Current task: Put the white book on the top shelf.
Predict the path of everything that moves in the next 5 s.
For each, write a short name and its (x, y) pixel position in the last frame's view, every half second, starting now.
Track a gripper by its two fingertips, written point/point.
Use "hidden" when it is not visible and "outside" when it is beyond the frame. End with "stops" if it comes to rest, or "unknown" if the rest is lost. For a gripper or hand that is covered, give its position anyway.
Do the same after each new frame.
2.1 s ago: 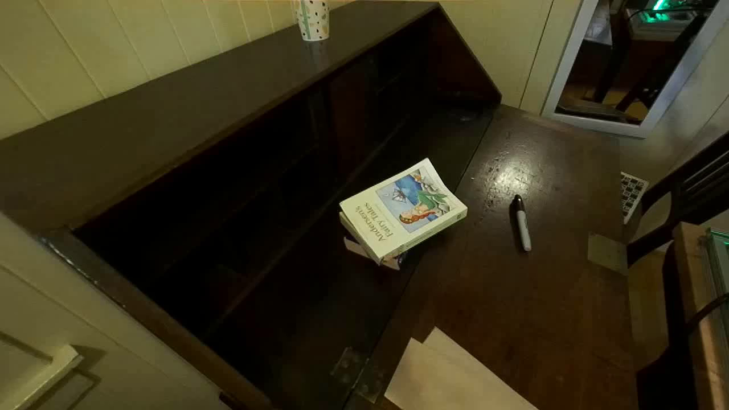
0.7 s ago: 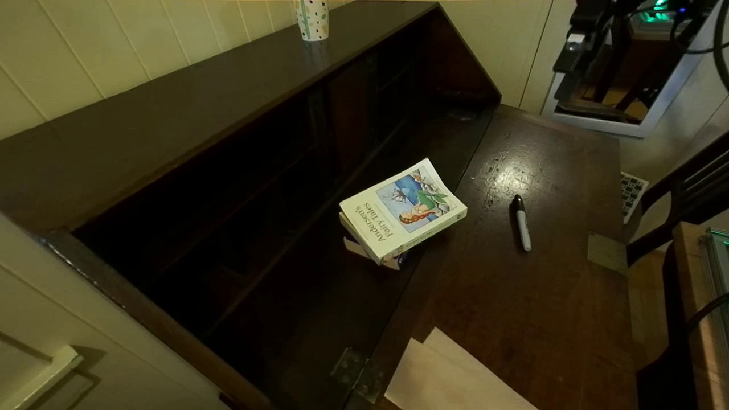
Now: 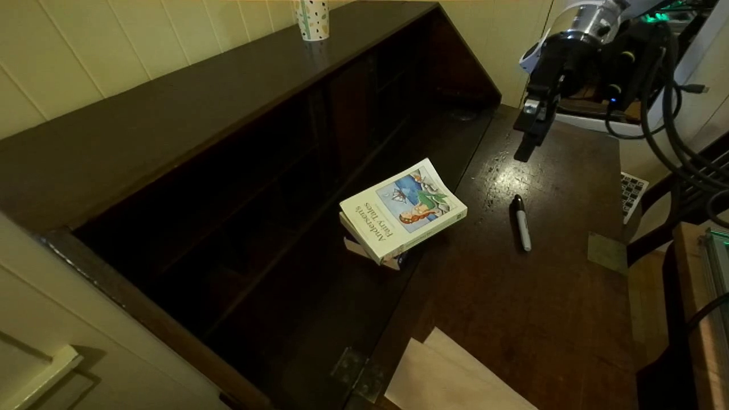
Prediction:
gripper: (520, 162)/(520, 135) (502, 180)/(499, 154) (500, 185)/(495, 161) (487, 197)/(481, 174) (475, 208)/(468, 186) (466, 212)/(459, 192) (451, 215)/(444, 195) (441, 217)/(434, 197) (437, 218)/(429, 196) (434, 222)/(429, 210) (434, 218)/(432, 211)

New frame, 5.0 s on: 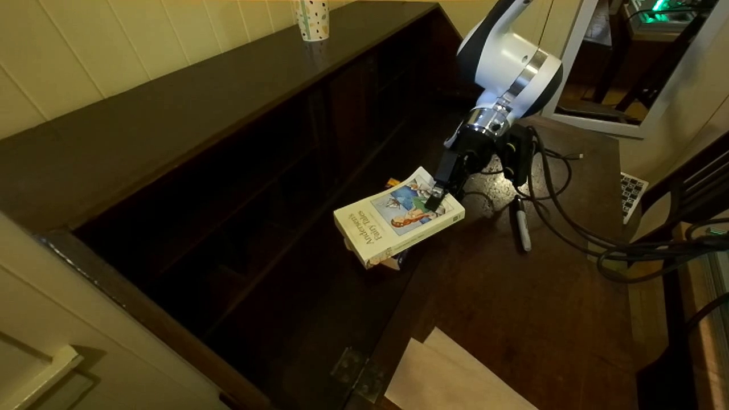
white paperback book: (399, 216) (398, 215) (396, 211) (386, 194) (375, 171) (350, 150) (323, 141) (315, 151) (319, 161) (324, 169) (316, 161)
gripper: (434, 218)/(432, 211) (437, 214)/(436, 206) (431, 208)/(431, 201) (424, 192)/(428, 183) (416, 172)/(422, 163) (394, 153)/(399, 142) (370, 147)/(372, 135) (363, 155)/(362, 142) (365, 162)/(363, 150) (370, 168)/(367, 156) (366, 163)/(364, 150)

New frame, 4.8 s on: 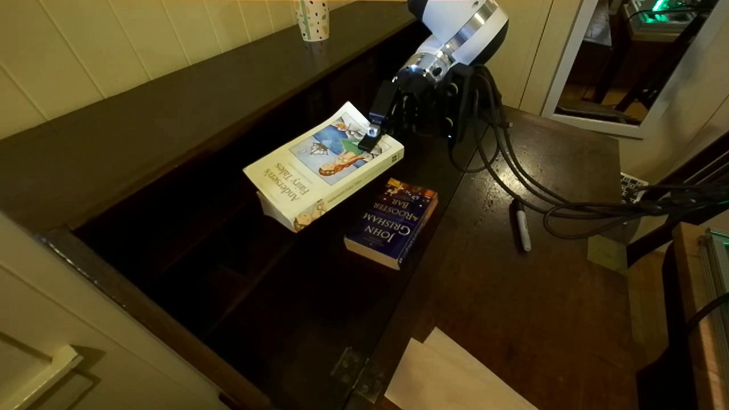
white paperback book: (322, 166) (307, 152) (292, 151) (277, 161) (261, 167) (253, 172) (248, 170) (243, 167) stops
gripper: (368, 164)/(367, 152) (355, 155)/(353, 142) (337, 151)/(334, 138) (321, 162)/(316, 151) (304, 164)/(297, 154) (296, 169)/(289, 159) (292, 169)/(284, 159) (285, 165)/(277, 154) (280, 160)/(272, 149) (281, 164)/(273, 153) (283, 166)/(271, 151)

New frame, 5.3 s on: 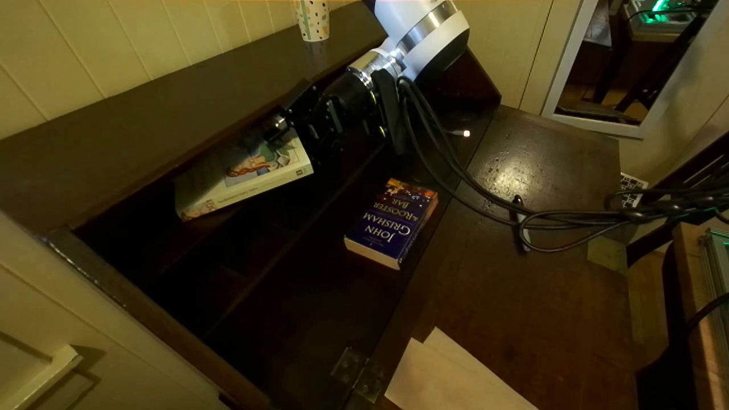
white paperback book: (240, 166) (246, 166) (246, 166) (258, 164) (265, 162) (263, 167) (257, 174) (253, 174) stops
gripper: (288, 170)/(269, 143) (294, 172)/(267, 133) (296, 172)/(269, 130) (310, 173)/(278, 133) (317, 170)/(282, 132) (319, 178)/(283, 154) (316, 189)/(280, 175) (317, 196)/(283, 186) (324, 190)/(290, 183) (348, 200)/(315, 201) (361, 215)/(335, 222)

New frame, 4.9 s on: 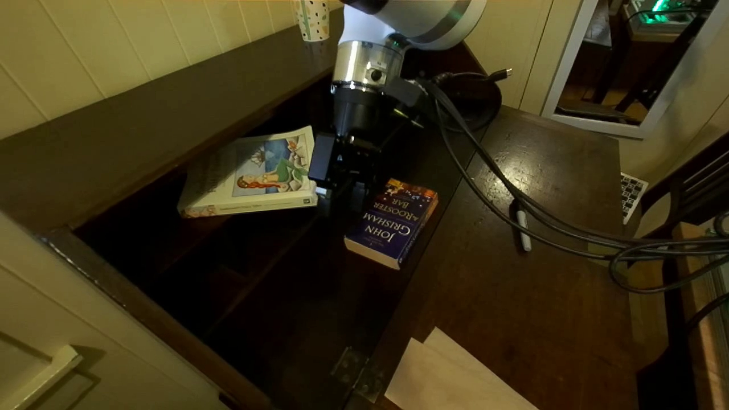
gripper: (356, 209)/(326, 214) (366, 228)/(353, 235) (338, 226)/(338, 226) (322, 209)/(322, 209) (318, 188)/(318, 188) (323, 177)/(323, 178) (317, 169)/(317, 169) (308, 162)/(308, 163) (305, 161)/(304, 161) (306, 167)/(306, 167) (340, 182)/(340, 182)

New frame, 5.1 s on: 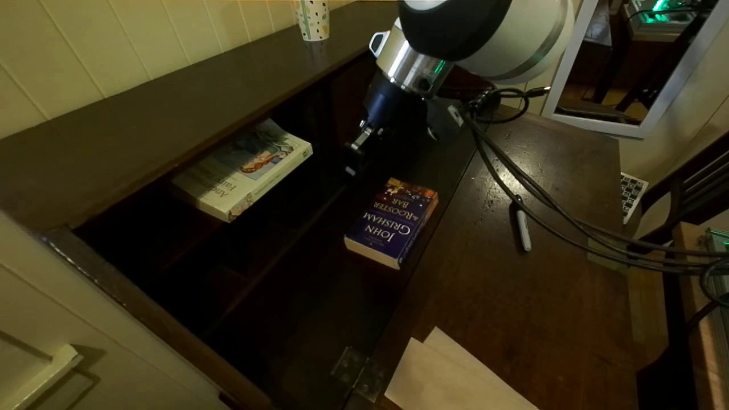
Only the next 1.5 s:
gripper: (346, 182)/(345, 182) (399, 167)/(387, 172) (453, 155)/(435, 160) (475, 155)/(458, 160)

